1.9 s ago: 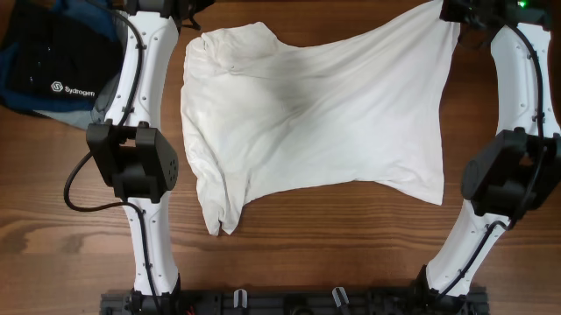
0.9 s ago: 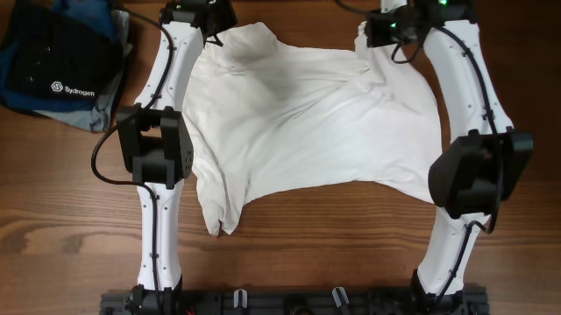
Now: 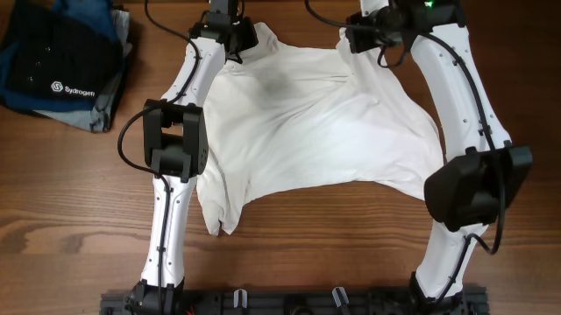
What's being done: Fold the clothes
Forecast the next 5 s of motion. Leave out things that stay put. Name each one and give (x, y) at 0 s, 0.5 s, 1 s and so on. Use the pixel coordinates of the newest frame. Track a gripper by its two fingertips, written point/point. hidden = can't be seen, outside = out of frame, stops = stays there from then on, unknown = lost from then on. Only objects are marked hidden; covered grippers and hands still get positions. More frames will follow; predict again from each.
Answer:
white t-shirt: (303, 120) (304, 120) (304, 120) (304, 120) (304, 120) (304, 118) (306, 111) (312, 105) (314, 108) (316, 110) (311, 112)
robot's left gripper: (242, 39)/(252, 35) (233, 59)/(243, 56) (229, 61)/(239, 58) (236, 47)/(247, 42) (241, 49)/(241, 49) (235, 30)/(235, 30) outside outside outside outside outside
robot's right gripper: (348, 33)/(348, 33) (349, 30)/(349, 30) (348, 28)/(349, 28) (350, 26)/(351, 26) (350, 26)/(351, 26) (350, 21)/(350, 20) (384, 10)/(384, 10) (452, 9)/(453, 9) (459, 8)/(459, 9) (462, 3)/(462, 3) (406, 18)/(407, 18)

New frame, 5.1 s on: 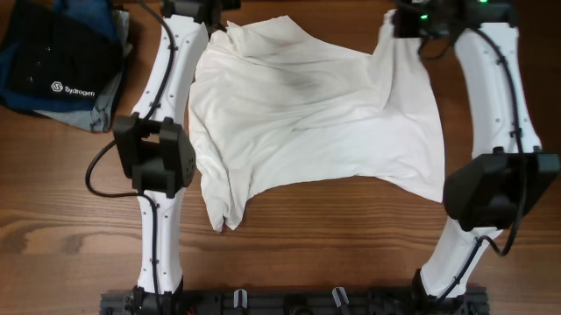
white t-shirt: (310, 113) (308, 115) (306, 117) (307, 124) (305, 125) (303, 125) (302, 128) stops
robot's left gripper: outside (245, 24)/(245, 24) (258, 46)/(258, 46) (231, 104)/(231, 104) (246, 74)/(246, 74) (251, 42)/(251, 42) (234, 51)/(248, 46) (236, 57)/(252, 52) (253, 59)/(267, 56) (248, 64)/(261, 61) (247, 68)/(260, 65)
robot's right gripper: (389, 21)/(390, 21) (363, 37)/(364, 37) (347, 44)/(347, 43) (346, 38)/(346, 38) (346, 35)/(346, 35) (343, 34)/(349, 33) (333, 38)/(358, 33) (332, 42)/(361, 35) (330, 46)/(364, 40) (320, 68)/(354, 63) (316, 64)/(345, 60)

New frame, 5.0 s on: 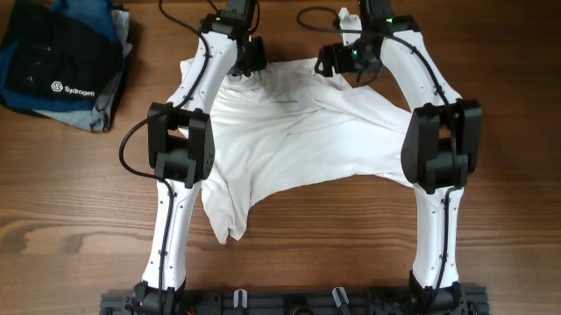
robot's left gripper: (247, 67)/(260, 64) (247, 69)/(260, 66) (247, 69)/(259, 66) (253, 68)/(253, 68) (250, 67)/(250, 67) (242, 67)/(242, 67) (241, 69)/(241, 69) stops
robot's right gripper: (316, 66)/(346, 62) (319, 57)/(343, 52) (326, 69)/(334, 68) (336, 65)/(337, 65) (375, 10)/(375, 10) (330, 48)/(341, 45) (301, 87)/(317, 86) (295, 81)/(317, 79) (294, 66)/(316, 63) (293, 68)/(315, 64) (307, 72)/(321, 71)

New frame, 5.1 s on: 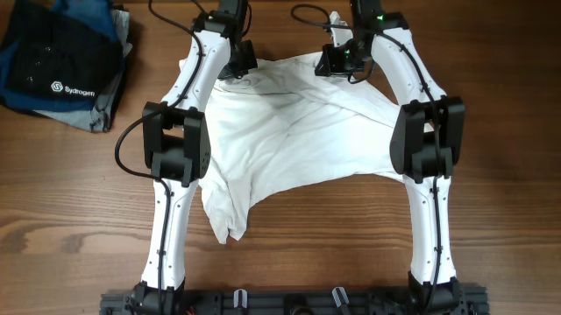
white t-shirt: (302, 128) (302, 128) (302, 128) (303, 127) (304, 125) (308, 120) (308, 116) (306, 111) stops
robot's left gripper: (240, 71)/(240, 71) (240, 71)/(240, 71) (240, 71)/(240, 71) (240, 72)/(240, 72) (240, 72)/(240, 72) (242, 65)/(242, 65) (244, 24)/(244, 24) (233, 0)/(233, 0) outside (215, 4)/(215, 4) (217, 16)/(217, 16)
robot's right gripper: (316, 72)/(319, 72) (314, 75)/(320, 75) (308, 77)/(309, 76) (317, 73)/(317, 73) (375, 51)/(375, 51) (400, 16)/(401, 16) (407, 12)/(408, 12) (450, 4)/(451, 4) outside (437, 32)/(437, 32) (402, 40)/(419, 47)

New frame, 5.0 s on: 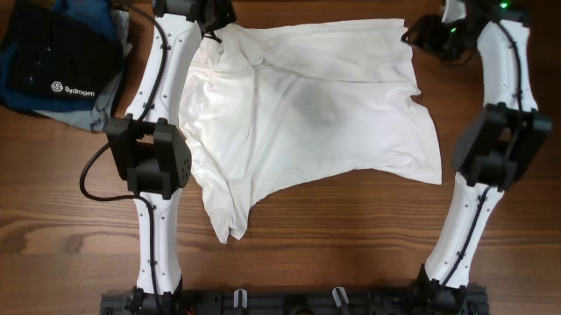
robot's left gripper: (217, 16)/(217, 16) (217, 20)/(217, 20) (217, 20)/(217, 20) (215, 12)/(219, 10) (210, 13)/(218, 11) (195, 79)/(206, 76) (233, 99)/(235, 98) (239, 84)/(246, 84) (206, 115)/(210, 115) (216, 161)/(230, 159) (226, 214)/(245, 210)
robot's right gripper: (400, 43)/(418, 50) (378, 31)/(410, 32) (393, 31)/(426, 33) (388, 44)/(420, 47) (396, 26)/(430, 31) (406, 42)/(444, 54) (401, 50)/(427, 59) (428, 21)/(469, 25) (421, 74)/(480, 67) (379, 140)/(425, 143) (367, 165)/(406, 172)

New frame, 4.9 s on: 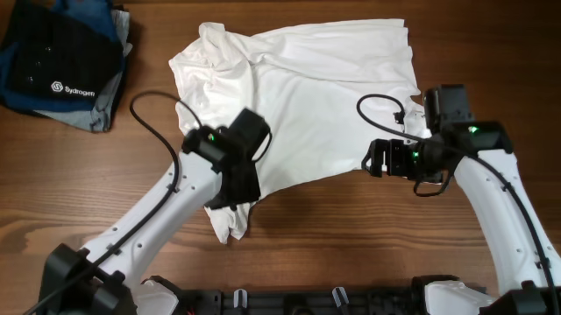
robot's left gripper: (225, 201)/(245, 198) (231, 229)/(255, 223) (231, 247)/(246, 242) (238, 238)/(252, 232) (233, 226)/(233, 226) (203, 205)/(203, 205) stops
robot's right gripper: (365, 164)/(404, 169) (379, 158)/(413, 173) (374, 157)/(407, 173) (374, 157)/(407, 173) (374, 156)/(407, 172) (377, 158)/(410, 177) (392, 165)/(423, 189) (394, 169)/(425, 194) (396, 168)/(427, 194) (403, 160)/(421, 176) (412, 168)/(412, 168)

